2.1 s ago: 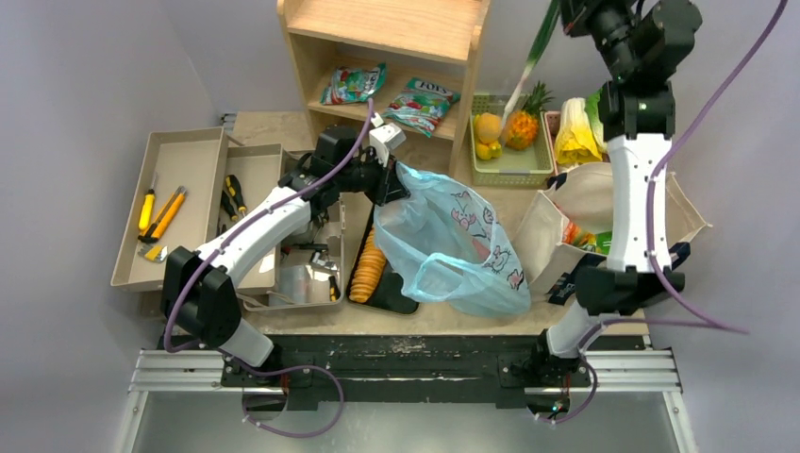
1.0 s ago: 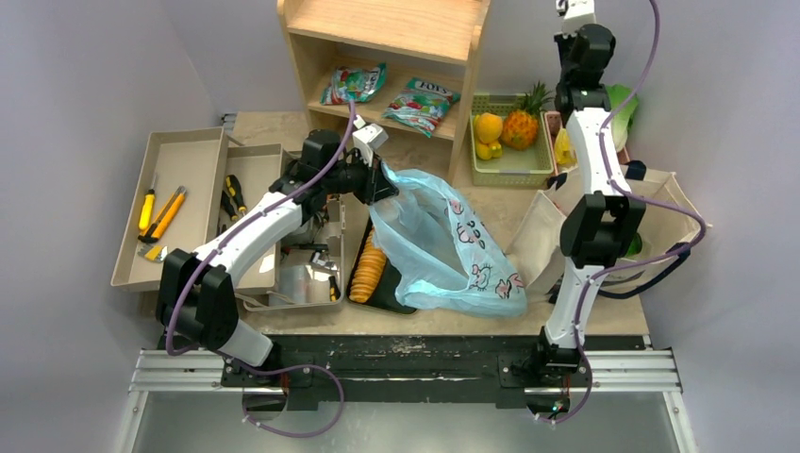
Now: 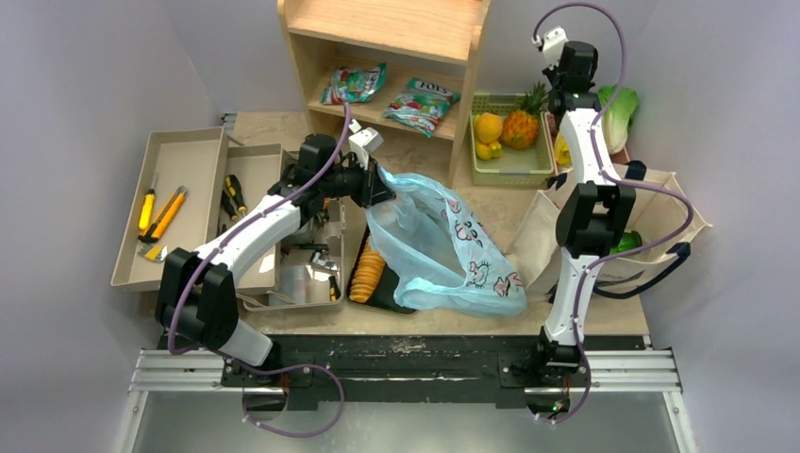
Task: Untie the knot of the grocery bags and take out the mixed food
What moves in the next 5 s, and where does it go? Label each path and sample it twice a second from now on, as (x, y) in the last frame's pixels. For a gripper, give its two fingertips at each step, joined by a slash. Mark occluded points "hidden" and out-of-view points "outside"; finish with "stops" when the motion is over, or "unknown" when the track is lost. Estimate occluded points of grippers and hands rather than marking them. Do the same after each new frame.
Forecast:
robot's left gripper: (395, 196)/(395, 196) (395, 195)/(395, 195) (395, 195)/(395, 195) (395, 195)/(395, 195) (402, 190)/(402, 190) (404, 182)/(404, 182) (401, 181)/(401, 181) (404, 187)/(404, 187) (406, 186)/(406, 186) (408, 203)/(408, 203) (409, 190)/(409, 190)
robot's right gripper: (579, 78)/(579, 78) (584, 91)/(584, 91) (566, 98)/(592, 87) (547, 70)/(584, 57) (445, 166)/(448, 159) (431, 246)/(431, 245) (483, 275)/(487, 265) (481, 305)/(488, 277) (468, 255)/(468, 255) (467, 247)/(467, 247) (485, 250)/(485, 250)

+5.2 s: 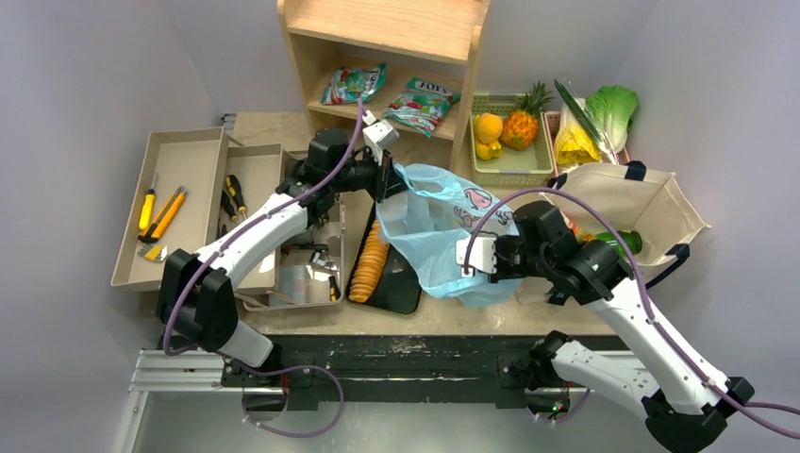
light blue plastic bag: (448, 234) (454, 253) (455, 263) (452, 259) (455, 256) stops
round pale green cabbage: hidden hidden (471, 258) hidden hidden hidden hidden (522, 123) hidden hidden hidden
robot's left gripper: (412, 186)/(412, 186) (414, 224)/(414, 224) (411, 216)/(411, 216) (413, 214)/(413, 214) (415, 211)/(415, 211) (414, 213)/(414, 213) (413, 215)/(413, 215) (410, 208)/(410, 208) stops
robot's right gripper: (487, 257)/(487, 257) (463, 271)/(465, 239) (467, 263)/(467, 263) (469, 278)/(475, 248) (471, 258)/(480, 230) (470, 246)/(471, 242) (453, 229)/(456, 221) (500, 127)/(512, 120) (595, 107)/(608, 108) (609, 90)/(622, 92) (586, 89)/(599, 90)

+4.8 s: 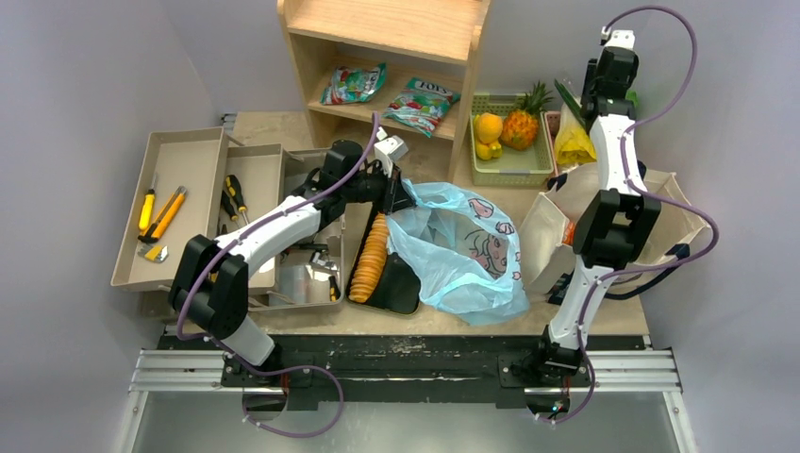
light blue plastic bag: (459, 252) (459, 253) (457, 252) (456, 252) (455, 252) (455, 252) (452, 255) (432, 266) (419, 262) (344, 181) (207, 76)
robot's left gripper: (416, 203)/(416, 203) (415, 206)/(415, 206) (414, 208)/(414, 208) (410, 206)/(410, 206) (411, 206)/(411, 206) (412, 207)/(412, 207) (419, 203)/(419, 203) (418, 213)/(418, 213) (408, 195)/(408, 195) (349, 129)/(349, 129) (51, 14)/(51, 14)
robot's right gripper: (597, 90)/(611, 91) (579, 116)/(593, 115) (586, 146)/(600, 144) (581, 153)/(600, 149) (574, 128)/(611, 123) (560, 141)/(592, 135) (517, 158)/(544, 141) (500, 208)/(522, 188) (492, 201)/(514, 178) (484, 213)/(505, 189) (486, 214)/(508, 190)

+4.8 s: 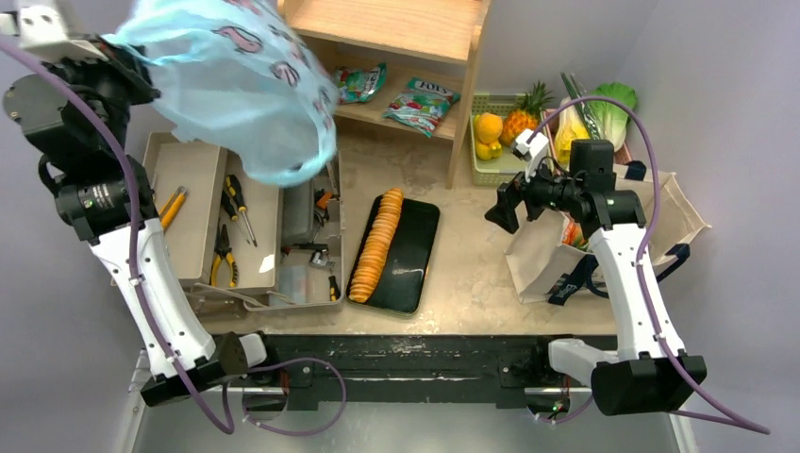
light blue plastic bag: (238, 78) (161, 73) (194, 78) (191, 63) (226, 67) (247, 99) (239, 98) stops
beige canvas tote bag: (605, 233) (605, 233) (605, 233) (605, 233) (605, 233) (605, 233) (605, 233) (581, 231) (562, 225) stops
orange snack packet: (578, 237) (578, 237) (578, 237) (578, 237) (578, 237) (578, 237) (578, 237) (550, 228) (535, 215) stops
green glass bottle: hidden hidden (610, 243) (610, 243) (610, 243) (610, 243) hidden hidden (572, 248) stops
robot's left gripper: (139, 42)/(139, 42) outside outside outside (178, 19)/(178, 19) (195, 83)/(236, 91) (312, 108)/(339, 141) (357, 140)/(376, 170) (432, 160)/(434, 200) (527, 198)/(514, 242) (531, 211)/(523, 242)
robot's right gripper: (487, 215)/(509, 190) (482, 208)/(504, 186) (486, 206)/(509, 184) (486, 207)/(509, 185) (491, 209)/(516, 188) (520, 216)/(553, 194) (546, 245)/(581, 230) (502, 222)/(502, 222) (535, 160)/(574, 140) (586, 178)/(621, 162) (587, 187)/(588, 186)

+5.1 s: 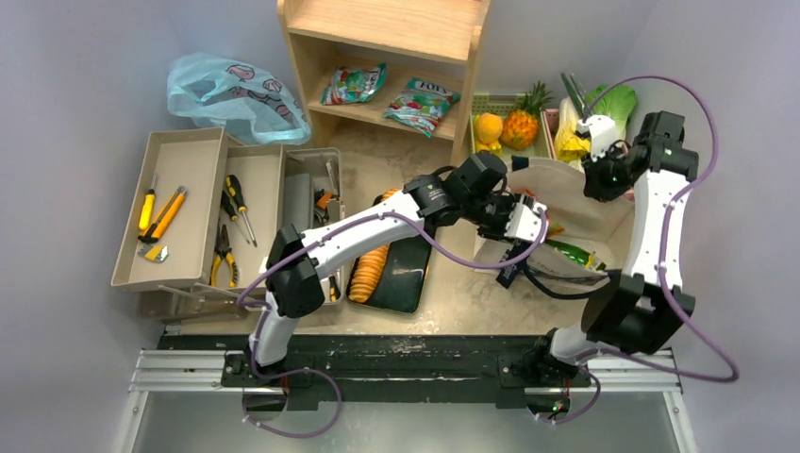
beige canvas tote bag: (556, 225) (536, 238) (523, 246) (512, 258) (508, 262) (509, 262) (508, 262) (502, 262) stops
orange snack packet: (530, 215) (513, 220) (515, 218) (512, 226) (510, 234) (509, 234) (502, 231) (478, 220) (392, 134) (377, 73) (398, 79)
green glass bottle: (571, 254) (544, 260) (550, 256) (547, 263) (541, 270) stops
robot's left gripper: (522, 221)/(518, 235) (459, 229)/(459, 229) (434, 255)/(432, 259) (450, 226)/(446, 246) (518, 235)/(508, 258) (511, 228)/(502, 243) (499, 243)/(499, 243) (469, 224)/(469, 224) (371, 122)/(371, 122) (369, 79)/(369, 79) (406, 80)/(406, 80)
robot's right gripper: (585, 191)/(585, 190) (575, 196)/(576, 195) (558, 229)/(559, 229) (546, 240)/(547, 240) stops

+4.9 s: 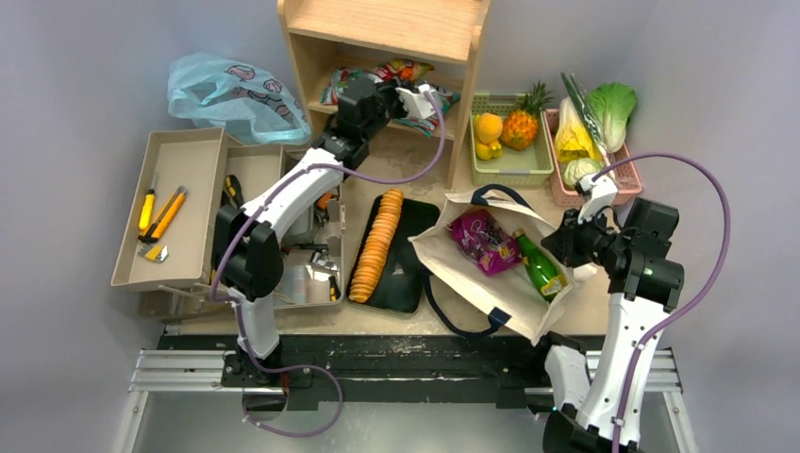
purple snack packet: (485, 241) (485, 241) (485, 241) (485, 241) (486, 241) (486, 241) (498, 237) (482, 183) (442, 106) (406, 35) (396, 11)
robot's left gripper: (397, 78)/(397, 78) (409, 82)/(411, 89) (404, 103)/(415, 134) (450, 202)/(444, 232) (489, 251)/(476, 274) (487, 244)/(473, 261) (486, 242)/(486, 243) (472, 192)/(472, 192) (454, 198)/(454, 198) outside outside

